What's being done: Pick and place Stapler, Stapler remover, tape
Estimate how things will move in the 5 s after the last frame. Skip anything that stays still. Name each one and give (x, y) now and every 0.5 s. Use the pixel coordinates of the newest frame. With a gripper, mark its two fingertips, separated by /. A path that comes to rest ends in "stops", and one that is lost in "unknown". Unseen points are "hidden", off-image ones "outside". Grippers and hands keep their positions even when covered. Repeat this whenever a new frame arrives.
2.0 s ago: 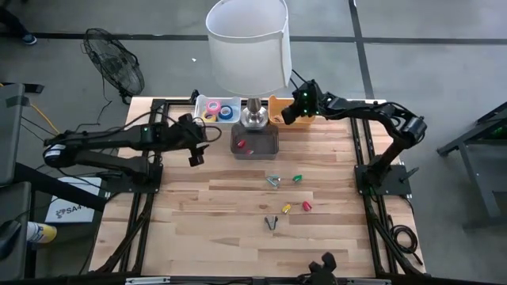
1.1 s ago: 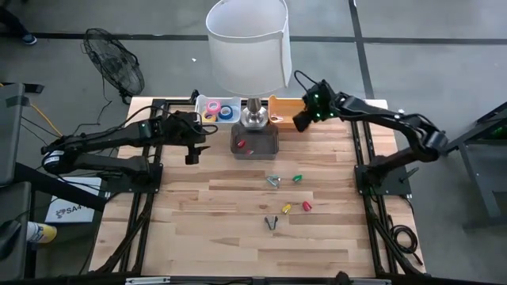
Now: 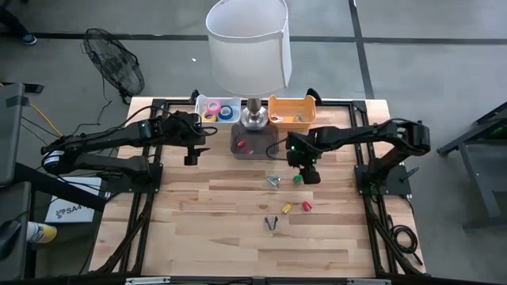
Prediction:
small green cap: (297, 178) (297, 178) hidden hidden hidden hidden hidden hidden (265, 151) stops
robot's right gripper: (300, 174)/(298, 166) (301, 180)/(297, 172) (300, 183)/(296, 176) (300, 177)/(299, 175) (275, 161)/(274, 159) (264, 145)/(264, 142) (264, 149)/(263, 146) (264, 150)/(263, 144) (273, 145)/(274, 139) (295, 164)/(300, 160) (301, 183)/(308, 179)

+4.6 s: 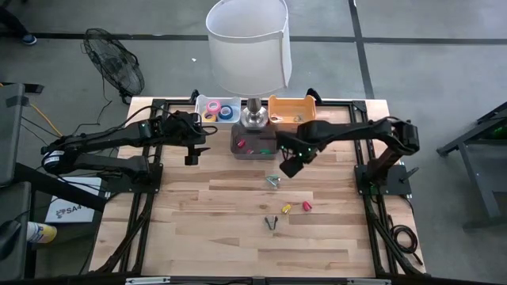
small red cap: (307, 206) (307, 206) (307, 206) hidden hidden hidden hidden (270, 149) (266, 135) (263, 137) (264, 139)
robot's right gripper: (297, 167)/(302, 162) (301, 185)/(308, 181) (303, 206)/(314, 200) (302, 208)/(312, 202) (305, 208)/(312, 203) (309, 207)/(312, 204) (293, 193)/(295, 191) (268, 147)/(270, 145) (263, 139)/(264, 137) (261, 141)/(262, 137) (262, 144)/(264, 137)

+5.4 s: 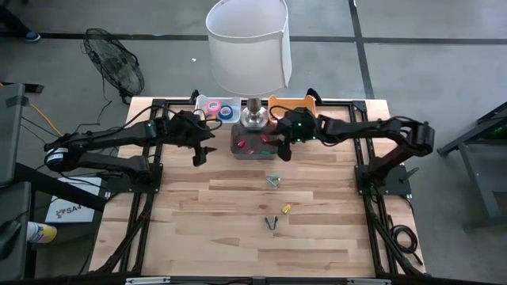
robot's left gripper: (215, 137)/(216, 149) (212, 134)/(216, 145) (203, 121)/(208, 132) (206, 130)/(211, 141) (200, 135)/(207, 145) (194, 137)/(201, 147) (197, 143)/(200, 155) (201, 153)/(202, 160) (201, 159)/(201, 165) stops
robot's right gripper: (267, 142)/(269, 134) (276, 143)/(278, 135) (281, 147)/(284, 139) (283, 148)/(286, 141) (292, 144)/(295, 136) (296, 145)/(298, 137) (296, 145)/(298, 136) (299, 148)/(302, 140) (300, 150)/(303, 142) (300, 164)/(302, 157) (291, 178)/(291, 169)

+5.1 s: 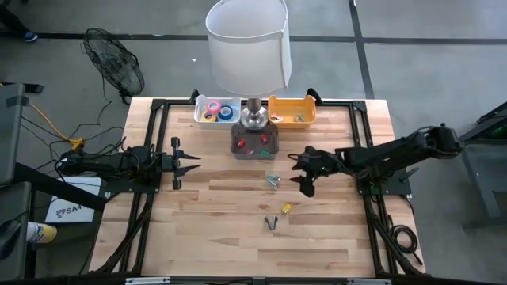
teal staple remover: (273, 181) (273, 181) (273, 181) (273, 181) (273, 180) (270, 180) (279, 151) (292, 117) (296, 111) stops
robot's right gripper: (290, 179)/(291, 170) (280, 190)/(282, 175) (275, 189)/(279, 174) (271, 187)/(277, 173) (272, 183)/(276, 175) (270, 183)/(272, 179) (277, 156)/(279, 152) (292, 120)/(295, 117) (298, 110)/(300, 106) (295, 111)/(296, 107) (293, 114)/(295, 107)

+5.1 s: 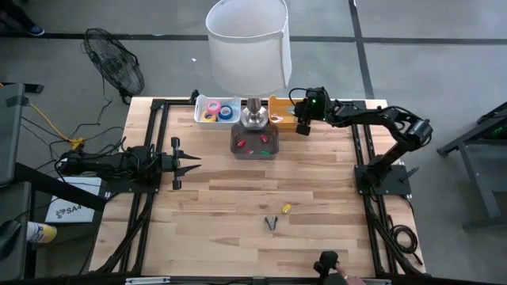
robot's right gripper: (293, 114)/(295, 107) (293, 114)/(295, 107) (293, 115)/(296, 105) (294, 110)/(299, 97) (302, 106)/(310, 94) (298, 146)/(300, 133) (299, 176)/(294, 161) (295, 204)/(286, 192) (289, 214)/(279, 203) (287, 212)/(282, 207) (284, 208)/(283, 207)

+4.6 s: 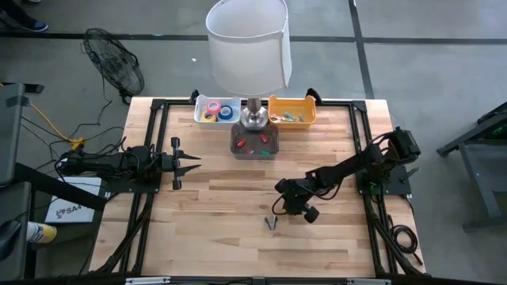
small yellow cap: hidden hidden hidden hidden (259, 130) (259, 132) (258, 133) (257, 140) (255, 144) stops
robot's right gripper: (287, 211)/(282, 207) (283, 205)/(281, 203) (270, 178)/(269, 175) (260, 147)/(261, 144) (258, 131)/(259, 129) (257, 134)/(258, 132) (257, 135)/(258, 133) (256, 137)/(258, 132) (256, 140)/(258, 133) (256, 140)/(258, 132) (259, 148)/(260, 139)

